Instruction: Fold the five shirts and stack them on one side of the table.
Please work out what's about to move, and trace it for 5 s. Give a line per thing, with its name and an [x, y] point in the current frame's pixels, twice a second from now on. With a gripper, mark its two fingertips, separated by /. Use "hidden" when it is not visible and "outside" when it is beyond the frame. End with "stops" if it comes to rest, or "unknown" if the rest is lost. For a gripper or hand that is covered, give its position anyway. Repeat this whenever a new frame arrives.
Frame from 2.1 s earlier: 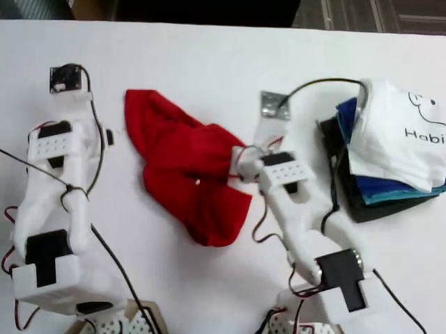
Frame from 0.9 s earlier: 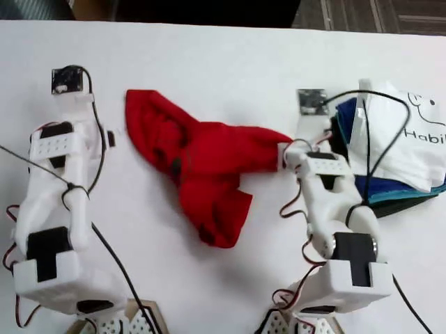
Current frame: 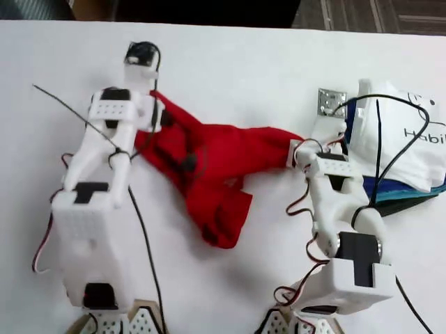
red shirt: [209, 161] [208, 161] [183, 153] [173, 136] [145, 167] [145, 167] [145, 167] [145, 167] [145, 167] [145, 167] [151, 160]
left gripper: [144, 121]/[167, 125] [145, 126]/[151, 128] [91, 114]/[96, 114] [67, 118]/[72, 117] [65, 161]/[88, 173] [66, 161]/[89, 173] [70, 166]/[92, 177] [70, 166]/[92, 177] [70, 166]/[92, 177] [70, 166]/[92, 177] [62, 152]/[85, 161]
right gripper: [301, 146]/[307, 147] [301, 146]/[307, 147] [295, 145]/[301, 146] [302, 93]/[309, 91] [286, 126]/[296, 125] [249, 131]/[266, 126] [176, 141]/[197, 130] [176, 142]/[196, 131] [179, 144]/[193, 135] [186, 144]/[192, 140] [203, 116]/[209, 113]

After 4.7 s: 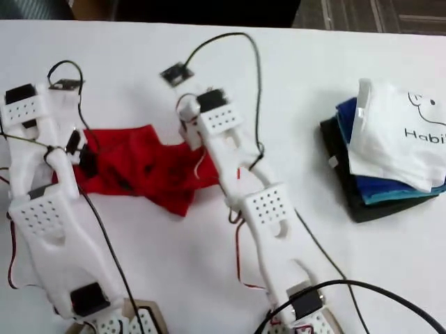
red shirt: [146, 166] [153, 156] [154, 153] [157, 169] [159, 182] [157, 187] stops
left gripper: [70, 166]/[92, 177] [57, 142]/[81, 150] [81, 126]/[107, 131] [103, 151]/[127, 159] [100, 173]/[123, 185] [122, 135]/[146, 143] [155, 139]/[178, 148] [142, 98]/[148, 100] [148, 129]/[171, 134] [154, 132]/[173, 136] [159, 136]/[174, 139]
right gripper: [193, 141]/[199, 137] [209, 100]/[215, 97] [210, 88]/[216, 84] [248, 151]/[254, 146] [279, 186]/[286, 180] [280, 193]/[286, 188] [280, 193]/[286, 188] [279, 185]/[286, 180] [277, 182]/[283, 177] stops

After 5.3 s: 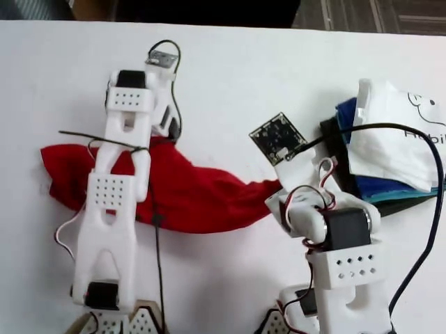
red shirt: [157, 187] [157, 182] [170, 143] [171, 155] [172, 167] [174, 179] stops
left gripper: [160, 139]/[173, 141] [144, 136]/[150, 137] [123, 79]/[130, 79] [113, 109]/[120, 109] [103, 140]/[110, 140] [93, 170]/[100, 171] [87, 169]/[94, 170] [75, 185]/[88, 184] [77, 197]/[90, 198] [74, 188]/[82, 191] [75, 201]/[81, 205]
right gripper: [275, 186]/[282, 181] [275, 173]/[281, 167] [282, 109]/[289, 104] [263, 124]/[269, 119] [243, 139]/[249, 134] [224, 154]/[229, 150] [226, 161]/[231, 157] stops

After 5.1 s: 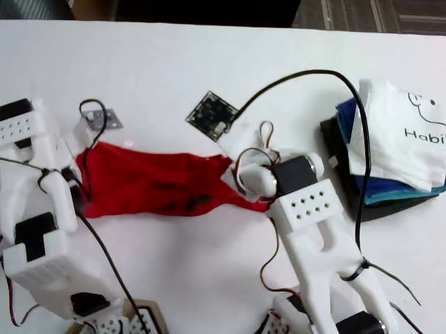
red shirt: [174, 181] [173, 181] [172, 181] [173, 176] [175, 169] [177, 161] [204, 154] [231, 147] [236, 152] [232, 157] [235, 171]
left gripper: [75, 205]/[82, 208] [74, 206]/[80, 209] [74, 207]/[79, 211] [68, 194]/[73, 197] [59, 170]/[65, 174] [50, 147]/[56, 150] [37, 132]/[43, 135] [23, 118]/[31, 119] [7, 125]/[15, 125] [7, 129]/[15, 131] [6, 161]/[14, 161]
right gripper: [226, 162]/[231, 157] [226, 162]/[231, 158] [226, 163]/[231, 158] [229, 150]/[235, 145] [236, 130]/[242, 125] [242, 109]/[248, 104] [296, 85]/[308, 79] [351, 62]/[369, 54] [381, 65]/[404, 58] [371, 71]/[393, 63] [408, 115]/[437, 110]

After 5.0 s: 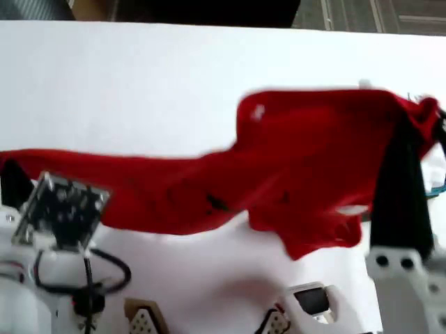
red shirt: [235, 171] [217, 196] [185, 138] [184, 133] [185, 130] [185, 130] [187, 133] [191, 153] [193, 169] [194, 176] [194, 177]
left gripper: [6, 161]/[14, 161] [6, 170]/[14, 169] [40, 110]/[46, 113] [52, 100]/[58, 103] [65, 98]/[71, 102] [58, 98]/[64, 102] [57, 107]/[63, 111] [71, 140]/[76, 143] [81, 172]/[87, 176] [87, 198]/[93, 201] [91, 215]/[98, 219]
right gripper: [408, 115]/[437, 110] [386, 113]/[412, 104] [274, 46]/[284, 40] [251, 35]/[259, 31] [232, 30]/[239, 26] [239, 25]/[246, 20] [242, 30]/[249, 25] [249, 64]/[255, 59] [254, 110]/[260, 105] [255, 154]/[260, 149] [254, 180]/[261, 174]

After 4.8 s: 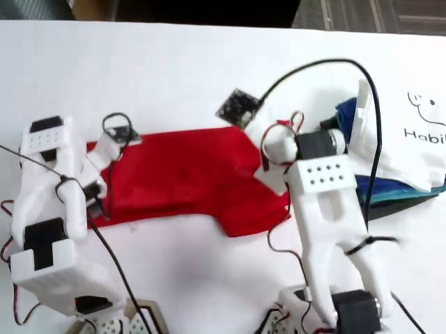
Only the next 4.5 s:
red shirt: [194, 177] [194, 177] [194, 177] [193, 176] [191, 171] [188, 168] [185, 165] stops
left gripper: [91, 214]/[97, 216] [89, 209]/[99, 216] [78, 161]/[94, 170] [83, 158]/[99, 168] [84, 148]/[98, 156] [81, 138]/[93, 143] [79, 127]/[87, 130] [81, 122]/[87, 124] [100, 134]/[105, 137] [100, 135]/[105, 137]
right gripper: [254, 175]/[260, 170] [255, 182]/[264, 174] [261, 154]/[277, 141] [260, 145]/[276, 132] [265, 138]/[277, 127] [252, 150]/[263, 139] [233, 167]/[244, 154] [217, 191]/[227, 175] [213, 232]/[220, 214] [216, 228]/[220, 216]

